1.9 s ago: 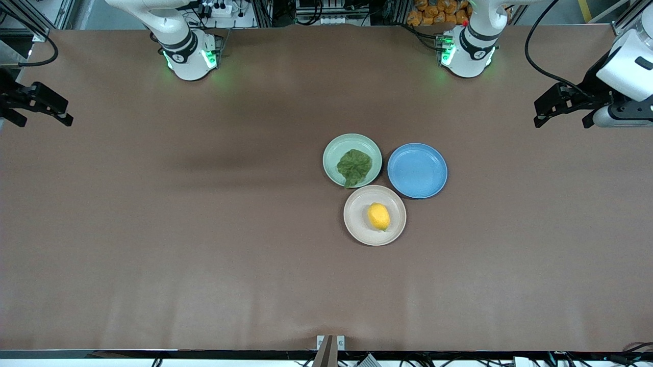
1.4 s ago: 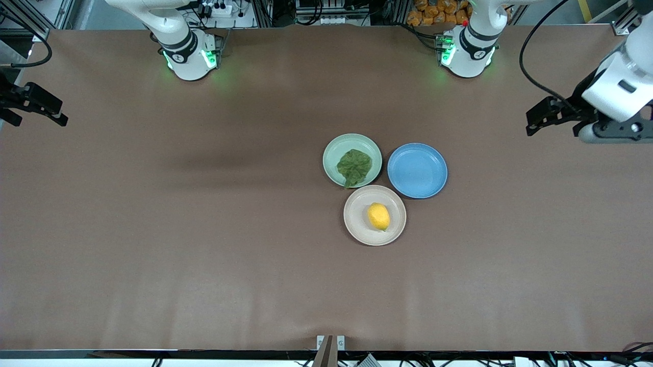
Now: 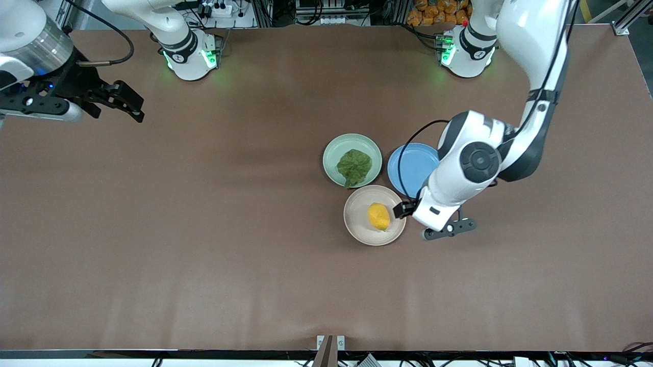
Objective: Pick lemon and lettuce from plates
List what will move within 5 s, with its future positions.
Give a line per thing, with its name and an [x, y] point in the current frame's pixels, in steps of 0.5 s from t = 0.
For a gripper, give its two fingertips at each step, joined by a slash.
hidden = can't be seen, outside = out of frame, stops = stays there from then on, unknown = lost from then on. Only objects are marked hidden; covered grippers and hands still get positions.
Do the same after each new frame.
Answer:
yellow lemon: [379, 216] [379, 216] [379, 216] [379, 216] [378, 217] [409, 229] [452, 234] [483, 230] stops
robot's left gripper: [401, 216]/[430, 209] [382, 233]/[407, 223] [361, 227]/[385, 216] [361, 226]/[385, 216] [362, 225]/[379, 218] [394, 239]/[413, 231] [458, 242]/[477, 234] [474, 235]/[493, 230] [471, 234]/[496, 228] [473, 232]/[498, 224] [473, 216]/[499, 208]
robot's right gripper: [102, 115]/[142, 119] [132, 114]/[171, 119] [162, 117]/[200, 123] [189, 122]/[225, 130] [222, 130]/[256, 140] [259, 139]/[291, 150] [306, 149]/[333, 162] [328, 156]/[353, 170] [335, 160]/[361, 172] [340, 165]/[365, 173] [343, 175]/[368, 181]

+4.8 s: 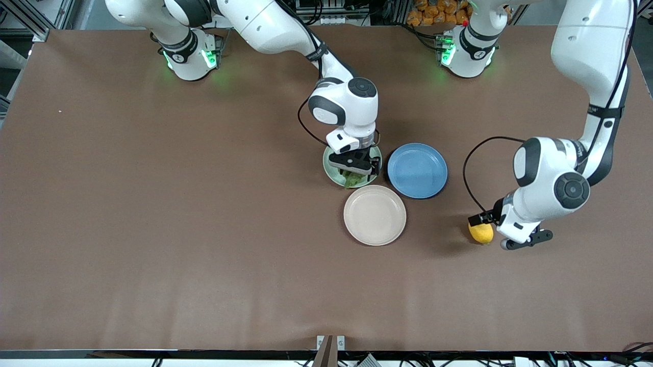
green lettuce leaf: [354, 167] [354, 167] [354, 167] [354, 167] [353, 166] [312, 172] [243, 182] [173, 192] [152, 204] [160, 210] [166, 212]
robot's left gripper: [473, 222]/[499, 215] [476, 202]/[502, 195] [476, 180]/[503, 174] [488, 183]/[519, 178] [512, 166]/[549, 165] [525, 155]/[565, 154] [531, 146]/[572, 145] stops
robot's right gripper: [342, 173]/[368, 179] [345, 176]/[366, 181] [347, 176]/[365, 180] [349, 177]/[361, 179] [353, 179]/[354, 179] [342, 172]/[343, 172] [269, 179]/[271, 179] [176, 207]/[177, 207] [148, 216]/[149, 216] [161, 223]/[162, 223] [164, 223]/[165, 223]

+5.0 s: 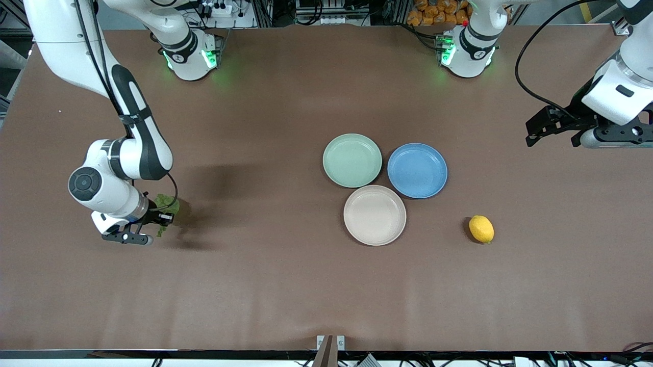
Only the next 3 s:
robot's right gripper: [164, 223]/[165, 223] [157, 223]/[167, 224] [132, 222]/[161, 226] [100, 212]/[133, 216] [52, 188]/[90, 190] [20, 175]/[63, 176] outside/[39, 160]

